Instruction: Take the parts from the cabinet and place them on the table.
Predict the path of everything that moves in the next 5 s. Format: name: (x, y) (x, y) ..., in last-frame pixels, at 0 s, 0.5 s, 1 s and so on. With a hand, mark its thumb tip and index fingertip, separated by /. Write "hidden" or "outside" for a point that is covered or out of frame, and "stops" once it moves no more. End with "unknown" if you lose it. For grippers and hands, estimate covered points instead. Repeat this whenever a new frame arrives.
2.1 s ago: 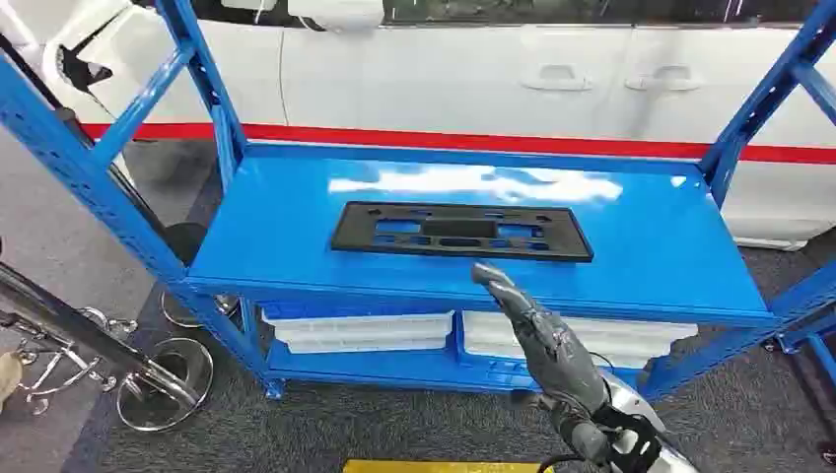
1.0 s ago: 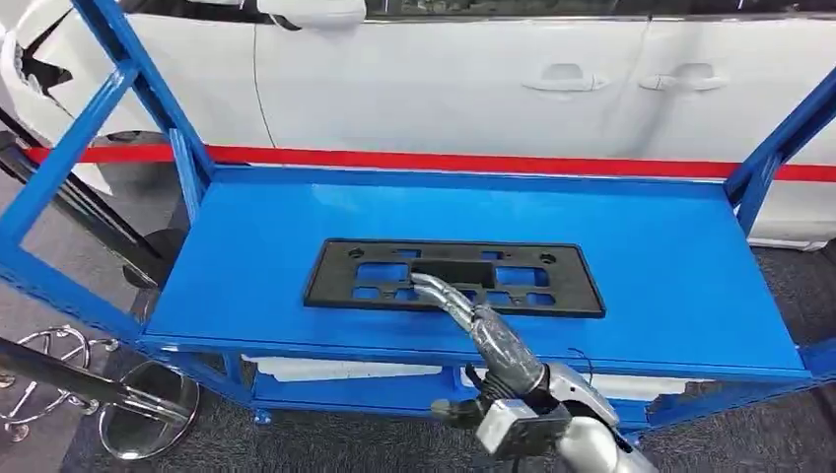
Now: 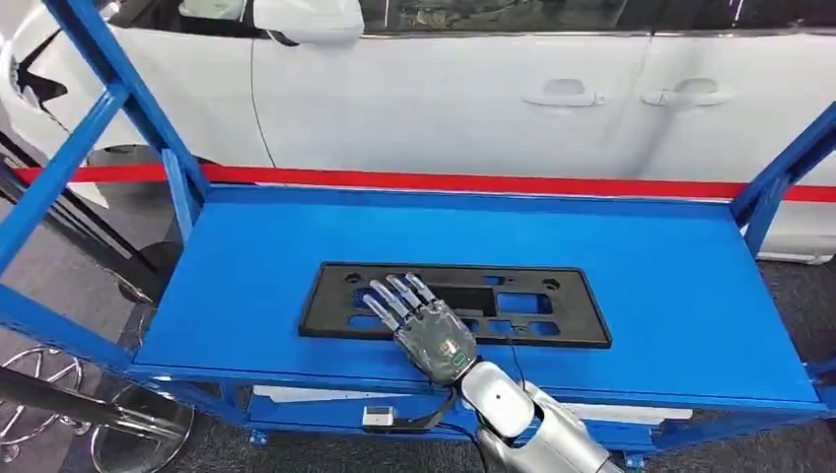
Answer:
black license plate holder: (455, 304) (487, 304) (520, 304) (535, 299) (497, 281) (568, 281) (470, 298) (464, 341) (491, 371) (519, 400) (536, 420)
right robot hand: (398, 366)/(364, 299) (429, 355)/(406, 302) (460, 344)/(447, 305) (487, 334)/(477, 302) (500, 322)/(485, 287) (522, 320)/(538, 314) (478, 333)/(479, 324) (465, 385)/(478, 359) (482, 380)/(490, 357) (499, 375)/(502, 354) (509, 373)/(509, 355)

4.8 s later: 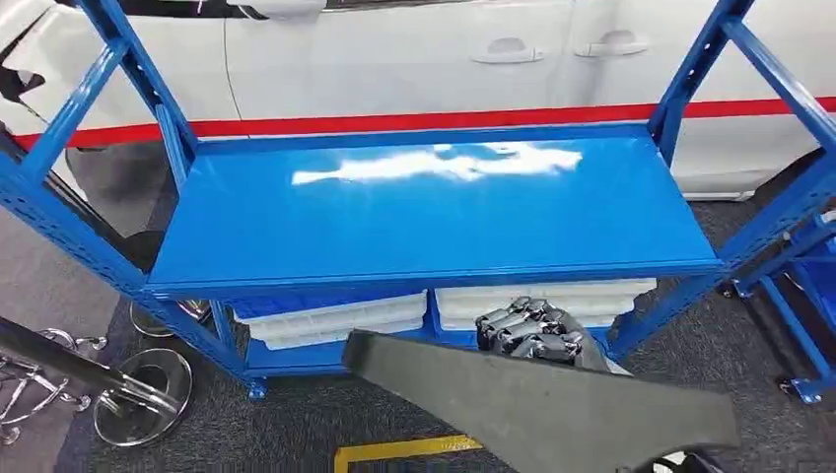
black license plate holder: (536, 418) (536, 422) (541, 427) (542, 436) (539, 440) (538, 438) (538, 432) (540, 417) (544, 396) (548, 374) (559, 360)
right robot hand: (509, 372)/(509, 353) (509, 375)/(508, 357) (512, 379)/(509, 363) (506, 391)/(503, 375) (505, 400)/(501, 384) (505, 399)/(502, 381) (508, 392)/(505, 374) (513, 384)/(512, 363) (518, 374)/(519, 349) (524, 365)/(527, 336) (533, 374)/(545, 336)
human hand on the left: outside outside outside outside outside outside outside outside outside (666, 222)/(657, 216) (615, 146)/(605, 142)

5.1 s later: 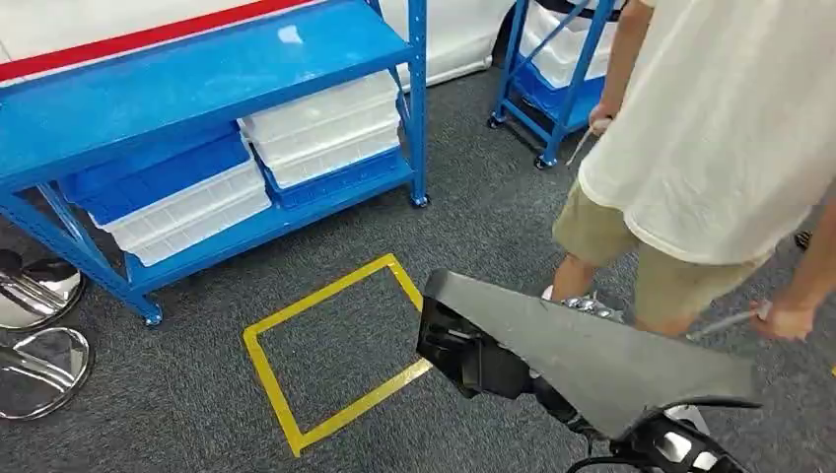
black license plate holder: (562, 358) (565, 434) (565, 459) (564, 448) (548, 418) (543, 406) (538, 394) (533, 388) (530, 385) (526, 382) (523, 380)
right robot hand: (536, 376)/(549, 337) (527, 419)/(528, 397) (522, 445)/(519, 429) (528, 434)/(528, 412) (519, 418)/(525, 391) (521, 410)/(524, 399) (523, 402)/(523, 407) (523, 399)/(521, 410) (522, 399)/(518, 410) stops
human hand on the left: (602, 127)/(592, 124) (506, 133)/(492, 128) (461, 120)/(448, 116) (409, 102)/(399, 98) (338, 113)/(326, 110) (269, 122)/(259, 121) (201, 131)/(192, 131) outside outside outside outside
human hand on the right: (754, 310)/(760, 329) (693, 234)/(700, 250) (665, 174)/(674, 186) (574, 184)/(585, 196) (519, 147)/(529, 157) (457, 141)/(467, 150) (395, 136)/(406, 144) (330, 146)/(342, 153) (264, 166)/(276, 174) (199, 187)/(210, 195) (136, 222)/(149, 229)

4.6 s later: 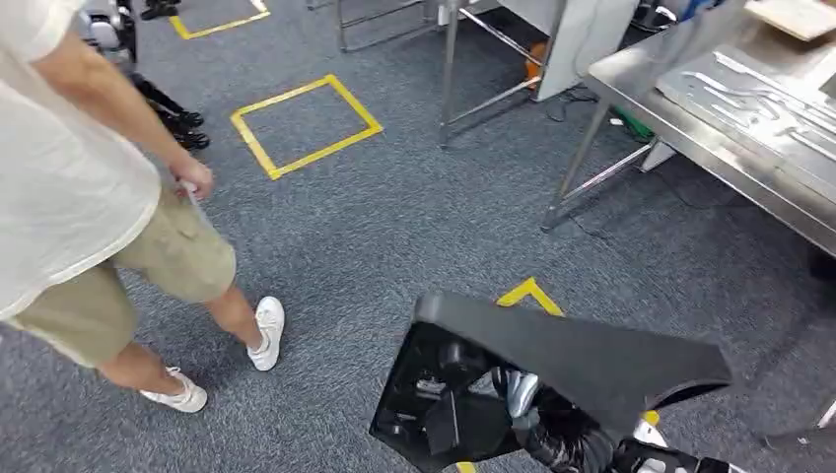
black license plate holder: (525, 382) (522, 380) (520, 379) (519, 376) (522, 372) (519, 367) (519, 365) stops
human hand on the right: (186, 191)/(197, 199) (124, 229)/(137, 236) (63, 268)/(77, 274) (0, 270)/(5, 273) outside outside outside outside outside outside outside

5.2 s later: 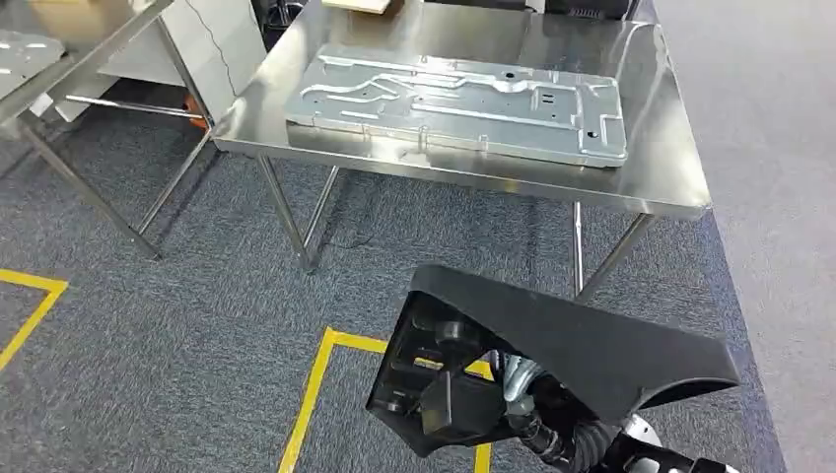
black license plate holder: (525, 361) (531, 360) (536, 358) (546, 364) (558, 374) (570, 370) (581, 314) (601, 168) (613, 27) (551, 129) (494, 197)
right robot hand: (517, 391)/(509, 397) (519, 390)/(511, 397) (521, 388)/(513, 396) (525, 393)/(518, 399) (531, 400)/(526, 405) (540, 398)/(536, 400) (560, 358)/(557, 355) (596, 229)/(608, 223) (590, 58)/(617, 39) (488, 127)/(491, 102) (421, 187)/(413, 161)
seated person's hand: outside outside (216, 13)/(217, 26) (207, 14)/(209, 27) (194, 16)/(196, 29) (175, 20)/(178, 33) (137, 36)/(141, 49) (111, 41)/(116, 55) (113, 47)/(118, 60) (107, 40)/(113, 54) (100, 54)/(105, 67)

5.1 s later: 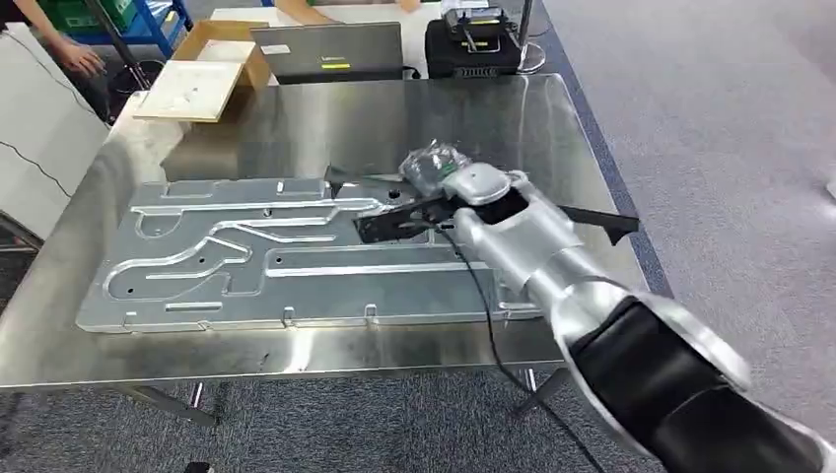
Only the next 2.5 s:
black license plate holder: (483, 206) (445, 234) (425, 242) (440, 259) (428, 272) (455, 278)
right robot hand: (410, 196)/(401, 170) (379, 221)/(371, 195) (372, 227)/(361, 199) (363, 231)/(344, 193) (333, 186)/(317, 94) (681, 374)/(755, 272)

